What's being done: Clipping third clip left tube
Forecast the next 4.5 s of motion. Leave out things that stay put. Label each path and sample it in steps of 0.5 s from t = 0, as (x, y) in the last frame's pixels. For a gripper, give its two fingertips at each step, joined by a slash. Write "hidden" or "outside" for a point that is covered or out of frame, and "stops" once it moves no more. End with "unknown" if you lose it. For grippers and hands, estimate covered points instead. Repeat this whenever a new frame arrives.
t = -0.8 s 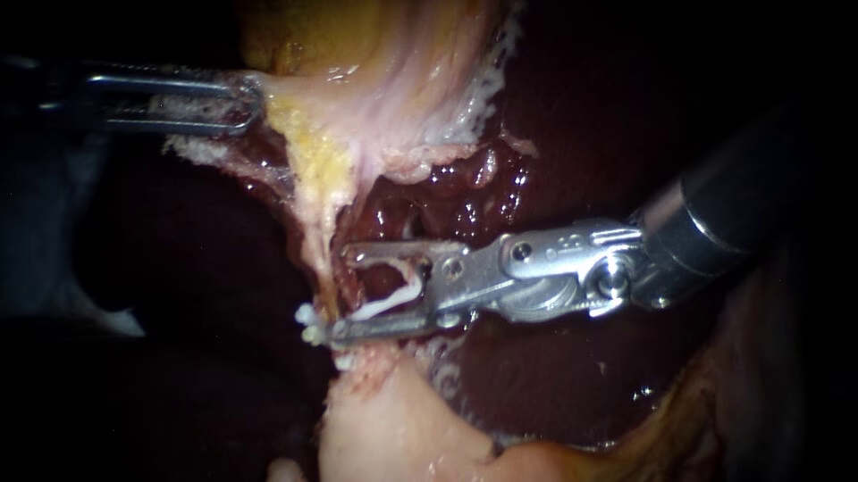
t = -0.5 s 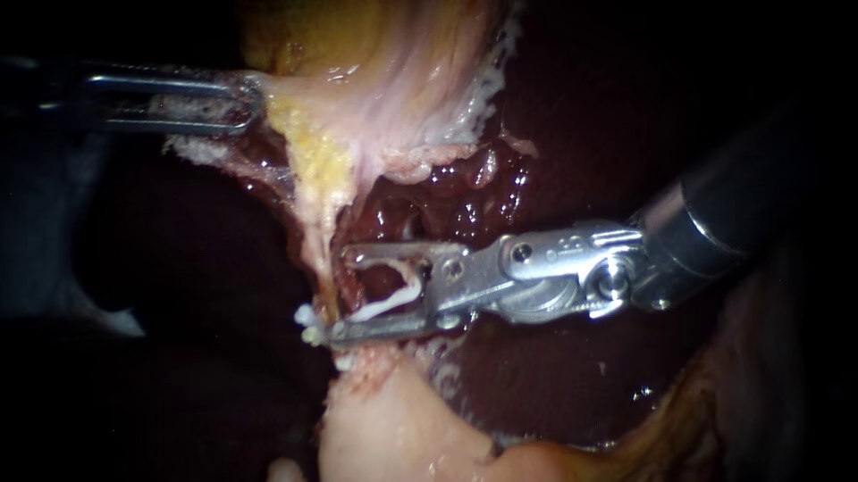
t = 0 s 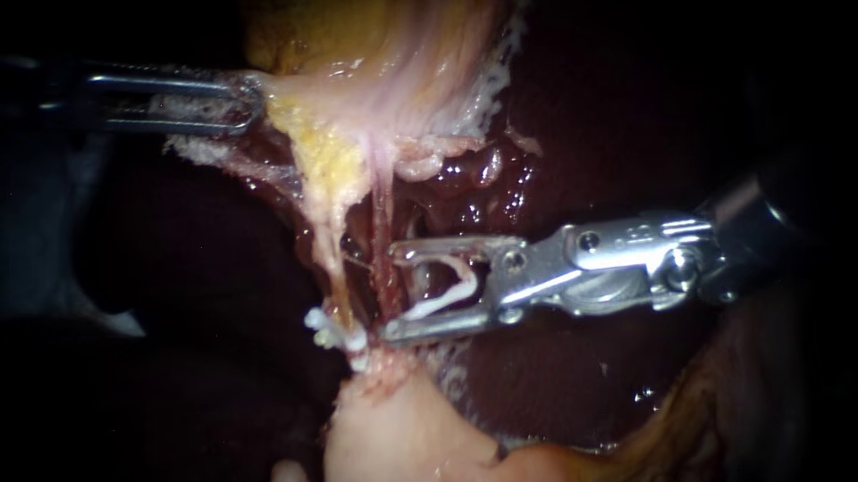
white surgical clip: (441, 287) (437, 288) (417, 289) (402, 280) (382, 267) (353, 256) (324, 244) (309, 241) (304, 243) (299, 246)
right gripper: (393, 250)/(383, 335) (386, 251)/(376, 339) (369, 254)/(356, 341) (354, 247)/(346, 326) (331, 236)/(326, 311) (301, 227)/(289, 301) (270, 218)/(253, 291) (253, 220)/(238, 282) (247, 230)/(236, 274) (240, 240)/(235, 267)

